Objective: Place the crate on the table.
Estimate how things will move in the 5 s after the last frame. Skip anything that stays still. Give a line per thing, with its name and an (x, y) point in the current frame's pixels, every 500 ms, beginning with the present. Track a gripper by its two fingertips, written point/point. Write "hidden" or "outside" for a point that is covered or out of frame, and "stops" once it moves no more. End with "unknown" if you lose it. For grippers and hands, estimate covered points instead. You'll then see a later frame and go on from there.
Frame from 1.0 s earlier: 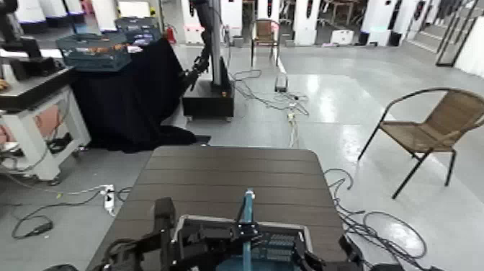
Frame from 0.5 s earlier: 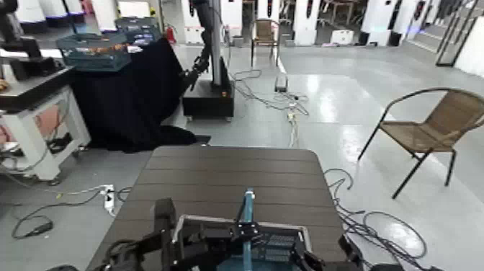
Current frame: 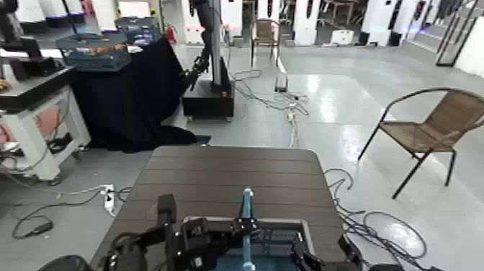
blue crate with handle: (245, 260) (238, 238) (243, 233) (248, 228) (250, 224) (248, 224) (247, 225) (246, 228) (244, 227) stops
robot's left gripper: (256, 228)/(255, 225) (254, 204)/(254, 202) (257, 190)/(257, 188) (261, 184)/(261, 182) (263, 183)/(263, 180) (260, 181)/(260, 179) (256, 181)/(256, 179) (253, 181)/(253, 176) (248, 188)/(245, 166) (230, 192)/(232, 166) (204, 187)/(213, 168)
robot's right gripper: (298, 243)/(343, 242) (296, 243)/(340, 242) (294, 242)/(339, 241) stops

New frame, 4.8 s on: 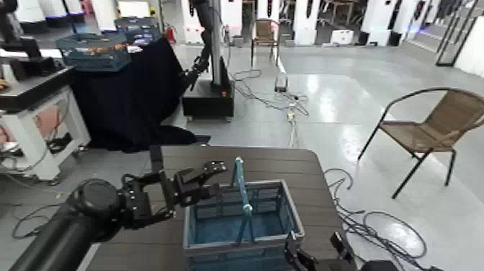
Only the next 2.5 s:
robot's left gripper: (218, 189)/(223, 167) (180, 186)/(197, 172) (151, 195)/(180, 191) (121, 226)/(163, 224) (117, 243)/(164, 240) (117, 243)/(165, 241)
robot's right gripper: (291, 241)/(335, 240) (294, 241)/(338, 241) (297, 242)/(341, 242) (300, 242)/(345, 242) stops

